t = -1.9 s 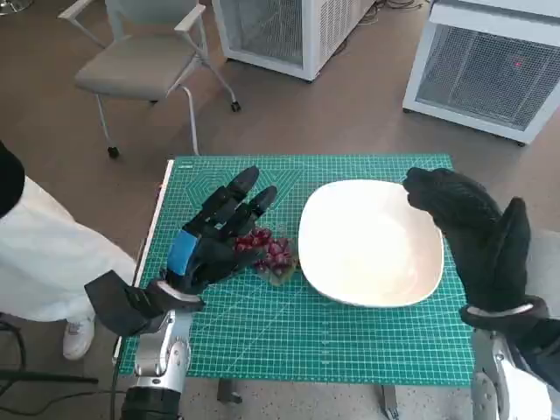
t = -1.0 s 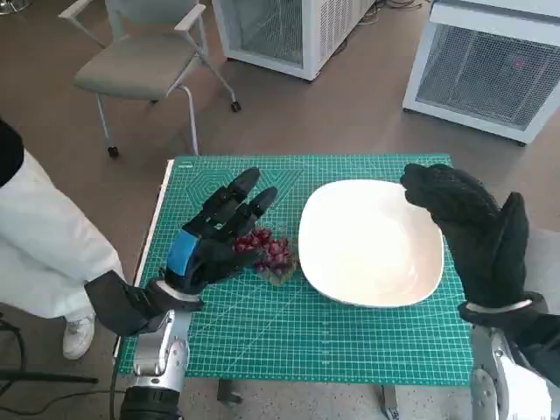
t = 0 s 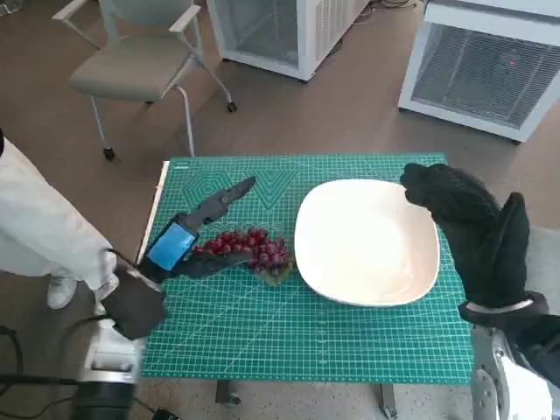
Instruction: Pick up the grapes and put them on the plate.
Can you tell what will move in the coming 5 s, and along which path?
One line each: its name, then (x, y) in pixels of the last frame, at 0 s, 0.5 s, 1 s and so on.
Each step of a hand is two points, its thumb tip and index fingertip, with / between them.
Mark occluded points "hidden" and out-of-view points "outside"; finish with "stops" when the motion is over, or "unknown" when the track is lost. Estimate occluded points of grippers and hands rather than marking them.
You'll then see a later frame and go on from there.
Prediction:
left robot hand: (249, 255)/(253, 180) (237, 254)/(247, 176) (244, 267)/(258, 194) (249, 267)/(262, 199) (255, 265)/(269, 205) (259, 265)/(277, 215) (260, 265)/(278, 225) stops
right robot hand: (516, 196)/(410, 168) (516, 196)/(410, 168) (517, 196)/(411, 168) (519, 196)/(411, 168) (521, 198)/(413, 170) (523, 202)/(415, 172) (526, 206)/(417, 175) (528, 207)/(419, 176) stops

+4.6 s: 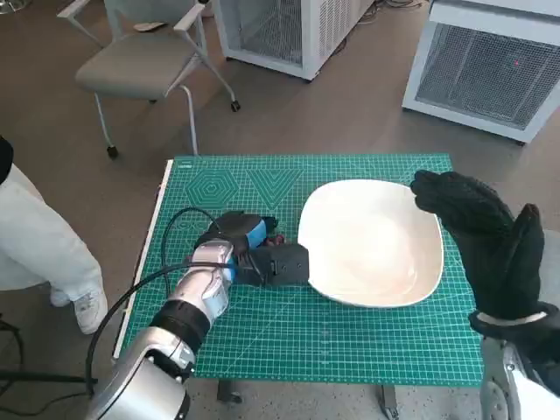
bunch of red grapes: (246, 255) (246, 255) (245, 250) (245, 244) (246, 231) (251, 224) (259, 222) (304, 222) (350, 222) (378, 221) (388, 228)
left robot hand: (256, 265)/(275, 224) (256, 265)/(276, 226) (257, 259)/(277, 222) (258, 251)/(277, 216) (260, 237)/(277, 204) (262, 230)/(281, 196) (271, 228)/(289, 194) (315, 227)/(334, 191) (360, 225)/(379, 188) (390, 224)/(412, 188) (401, 232)/(430, 183)
right robot hand: (530, 207)/(420, 175) (531, 207)/(420, 175) (532, 207)/(421, 175) (533, 207)/(422, 174) (534, 207)/(423, 174) (535, 207)/(423, 173) (535, 208)/(424, 174) (538, 210)/(426, 175) (541, 212)/(428, 177) (545, 219)/(431, 182) (551, 222)/(436, 185)

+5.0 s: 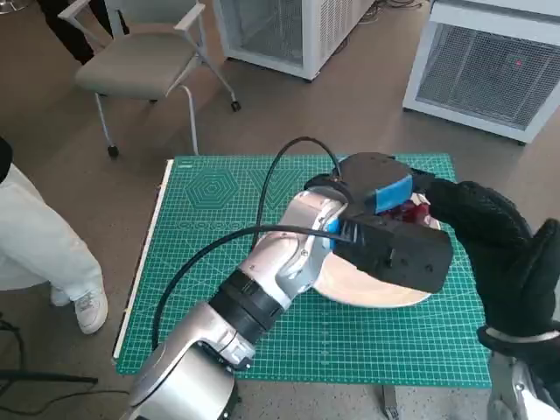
bunch of red grapes: (388, 228) (378, 237) (368, 242) (362, 243) (362, 239) stops
left robot hand: (401, 232)/(430, 183) (394, 241)/(423, 195) (389, 248)/(417, 203) (387, 247)/(413, 201) (385, 233)/(413, 181) (384, 220)/(413, 162) (386, 201)/(400, 139) (317, 199)/(337, 116) (261, 212)/(274, 123) (246, 223)/(238, 143) (249, 239)/(234, 148)

